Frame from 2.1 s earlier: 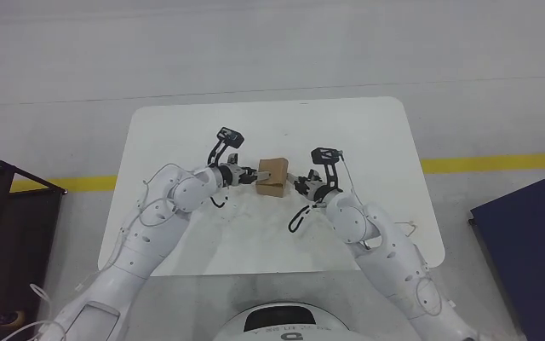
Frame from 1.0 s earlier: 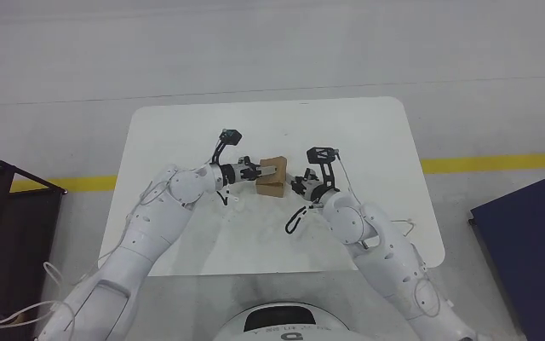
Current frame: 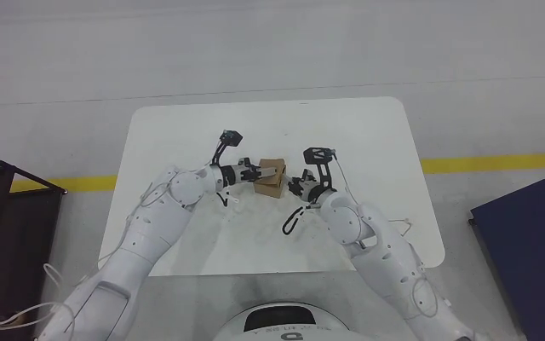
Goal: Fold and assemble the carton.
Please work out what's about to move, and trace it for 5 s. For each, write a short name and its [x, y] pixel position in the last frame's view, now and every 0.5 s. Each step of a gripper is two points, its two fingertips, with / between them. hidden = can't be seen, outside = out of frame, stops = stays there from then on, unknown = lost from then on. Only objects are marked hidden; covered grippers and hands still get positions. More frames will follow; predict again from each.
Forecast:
left gripper: [276, 170]/[275, 173] [277, 174]/[276, 176] [278, 171]/[277, 174] [278, 171]/[277, 174] [277, 172]/[276, 174] [276, 172]/[275, 175] [276, 172]/[275, 175] [277, 174]/[276, 176] [278, 176]/[277, 178] [280, 179]/[279, 181] [256, 160]/[255, 162]

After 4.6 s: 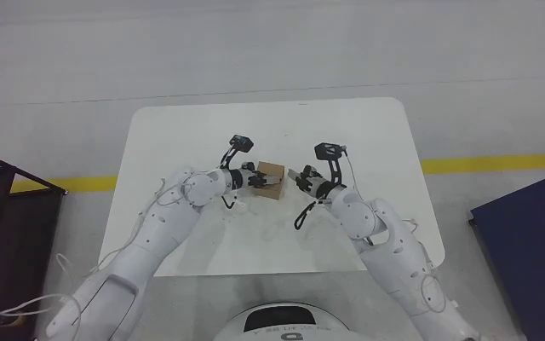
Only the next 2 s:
left gripper: [280, 180]/[279, 182] [250, 155]/[249, 157] [219, 130]/[219, 132] stops
right gripper: [290, 170]/[289, 173] [282, 170]/[281, 173] [274, 170]/[273, 172] [272, 173]/[271, 175] [272, 175]/[272, 176]

